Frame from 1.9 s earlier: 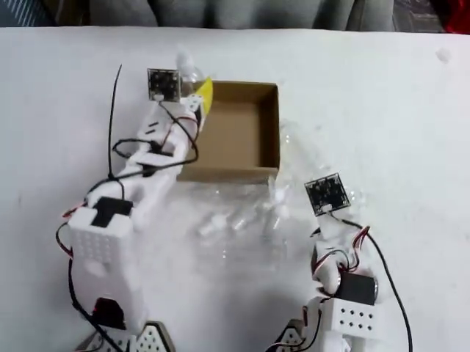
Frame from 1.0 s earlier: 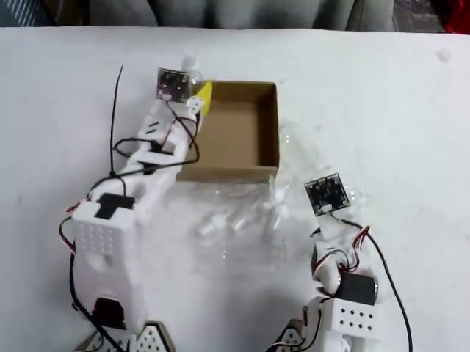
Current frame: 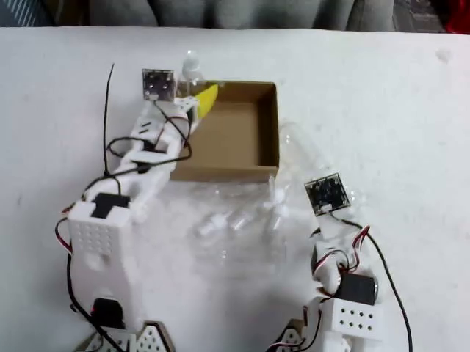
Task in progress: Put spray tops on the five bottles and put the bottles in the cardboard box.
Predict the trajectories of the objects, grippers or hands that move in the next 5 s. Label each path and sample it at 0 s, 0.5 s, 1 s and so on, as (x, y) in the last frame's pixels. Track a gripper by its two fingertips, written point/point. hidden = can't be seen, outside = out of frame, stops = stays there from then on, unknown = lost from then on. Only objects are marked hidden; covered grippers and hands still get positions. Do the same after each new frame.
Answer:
clear plastic bottle: (229, 194) (229, 194) (229, 194) (229, 194) (229, 194) (229, 194) (229, 194) (192, 202) (156, 211) (140, 213) (138, 213)
clear plastic bottle: (241, 260) (241, 260) (241, 260) (241, 260) (241, 259) (241, 258) (241, 257) (243, 252) (245, 247) (249, 246) (253, 248)
left gripper: (173, 82)/(217, 84) (164, 100)/(211, 104) (145, 143)/(195, 146) (132, 188)/(182, 190) (129, 208)/(170, 210) (127, 213)/(156, 215) (126, 219)/(141, 221) (124, 219)/(137, 220) (122, 219)/(134, 220) (108, 208)/(119, 210) (92, 189)/(104, 189)
right gripper: (311, 235)/(323, 228) (311, 235)/(323, 228) (311, 235)/(323, 228) (311, 235)/(323, 228) (305, 226)/(316, 219) (294, 210)/(305, 205) (283, 195)/(294, 190) (245, 209)/(255, 202) (207, 222)/(216, 214) (238, 229)/(246, 222) (286, 236)/(296, 230)

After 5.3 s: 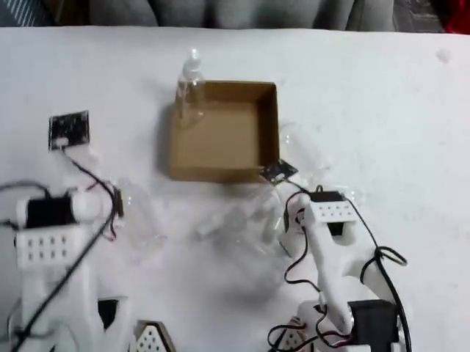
clear plastic bottle: (138, 213) (138, 213) (138, 213) (138, 213) (138, 213) (140, 212) (144, 211) (147, 207) (145, 197) (138, 194) (136, 195)
clear plastic bottle: (255, 249) (255, 250) (255, 250) (255, 251) (255, 251) (255, 252) (255, 254) (255, 254) (255, 254) (254, 257) (254, 259)
left gripper: (87, 175)/(99, 175) (99, 189)/(121, 183) (111, 204)/(143, 192) (121, 217)/(161, 200) (125, 223)/(164, 208) (126, 223)/(164, 207) (127, 220)/(163, 202) (130, 217)/(165, 204) (132, 203)/(166, 200) (126, 199)/(159, 202) (122, 200)/(156, 203)
right gripper: (292, 243)/(301, 238) (292, 243)/(301, 238) (292, 243)/(301, 238) (292, 243)/(301, 238) (292, 243)/(301, 238) (292, 243)/(301, 238) (292, 243)/(301, 238) (292, 243)/(301, 238) (293, 243)/(302, 238) (304, 233)/(314, 225) (302, 230)/(306, 215)

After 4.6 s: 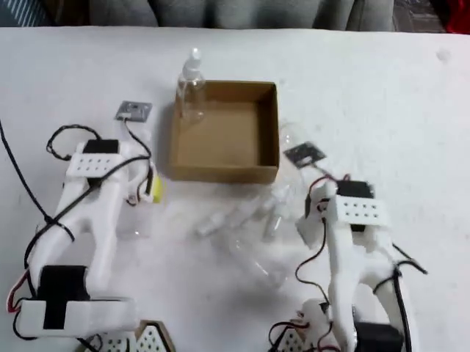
clear plastic bottle: (137, 195) (135, 195) (134, 196) (134, 196) (134, 196) (133, 196) (133, 196) (133, 196) (131, 187) (124, 175) (144, 172)
clear plastic bottle: (325, 197) (325, 197) (325, 197) (325, 197) (330, 198) (350, 206) (349, 205) (346, 207) (357, 232) hidden hidden
white spray top: (215, 224) (215, 224) (215, 224) (215, 224) (215, 224) (212, 222) (208, 217) (207, 212) stops
left gripper: (124, 199)/(158, 202) (122, 200)/(155, 203) (120, 200)/(154, 203) (120, 200)/(154, 203) (120, 200)/(153, 203) (120, 200)/(153, 203) (120, 200)/(153, 203) (120, 200)/(153, 203) (116, 189)/(150, 192) (109, 162)/(145, 163) (129, 154)/(170, 159)
right gripper: (307, 230)/(316, 222) (300, 229)/(303, 214) (293, 230)/(289, 206) (281, 235)/(273, 202) (276, 236)/(266, 205) (280, 227)/(272, 206) (281, 223)/(275, 209) (280, 218)/(276, 205) (278, 183)/(287, 172) (283, 149)/(300, 141) (263, 110)/(287, 106)

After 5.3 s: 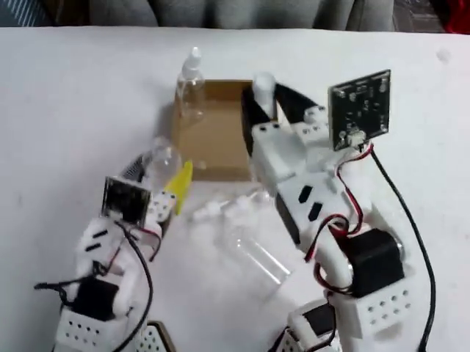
clear plastic bottle: (161, 172) (172, 178) (172, 178) (172, 178) (171, 179) (170, 180) (165, 179) (163, 178) (150, 175) (148, 142) (162, 109)
white spray top: (264, 95) (206, 62) (184, 77) (177, 96) (175, 117) (174, 137) (167, 142) (161, 140) (142, 136) (129, 98) (139, 67)
left gripper: (145, 153)/(190, 161) (156, 161)/(202, 167) (156, 161)/(201, 169) (156, 161)/(201, 169) (156, 161)/(199, 170) (156, 161)/(198, 170) (153, 160)/(192, 169) (148, 158)/(190, 165) (131, 153)/(179, 157) (126, 120)/(174, 121) (142, 91)/(184, 90)
right gripper: (247, 86)/(275, 84) (182, 50)/(222, 45) (163, 67)/(198, 58) (158, 87)/(189, 79) (158, 114)/(190, 101) (159, 140)/(191, 123) (165, 144)/(204, 121) (240, 160)/(268, 149) (307, 201)/(323, 197) (321, 225)/(333, 219) (319, 227)/(331, 220)

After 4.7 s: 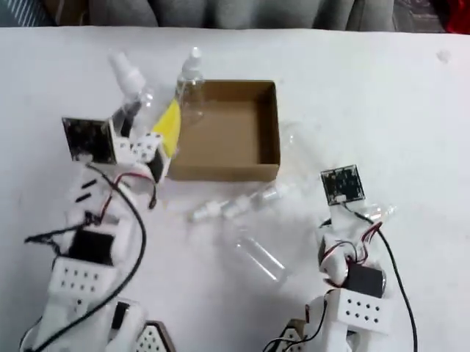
clear plastic bottle: (152, 120) (168, 102) (176, 107) (184, 112) (190, 116) (188, 116) (189, 119) (189, 124) (189, 127) stops
white spray top: (128, 74) (146, 62) (158, 68) (170, 75) (179, 80) (178, 80) (185, 86) (186, 92) (186, 97) (183, 100) (183, 100)
left gripper: (130, 99)/(175, 100) (150, 85)/(189, 83) (159, 90)/(197, 88) (168, 95)/(205, 93) (175, 98)/(210, 97) (173, 98)/(210, 97) (174, 99)/(218, 102) (173, 100)/(220, 105) (169, 102)/(216, 110) (164, 109)/(208, 115) (156, 134)/(181, 138)

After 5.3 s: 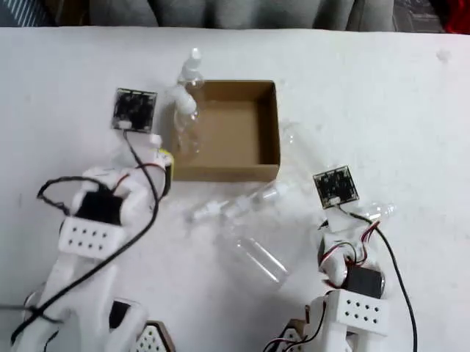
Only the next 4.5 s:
clear plastic bottle: (187, 130) (188, 129) (189, 128) (191, 125) (197, 119) (200, 117) (204, 116) stops
white spray top: (183, 100) (185, 100) (187, 100) hidden (195, 90) (196, 87) (201, 85) stops
left gripper: (151, 150)/(164, 152) (166, 142)/(177, 144) (180, 133)/(189, 136) (184, 139)/(194, 141) (185, 133)/(195, 135) (186, 132)/(195, 133) (186, 129)/(196, 131) (184, 129)/(194, 131) (169, 147)/(179, 149) (105, 192)/(116, 191)

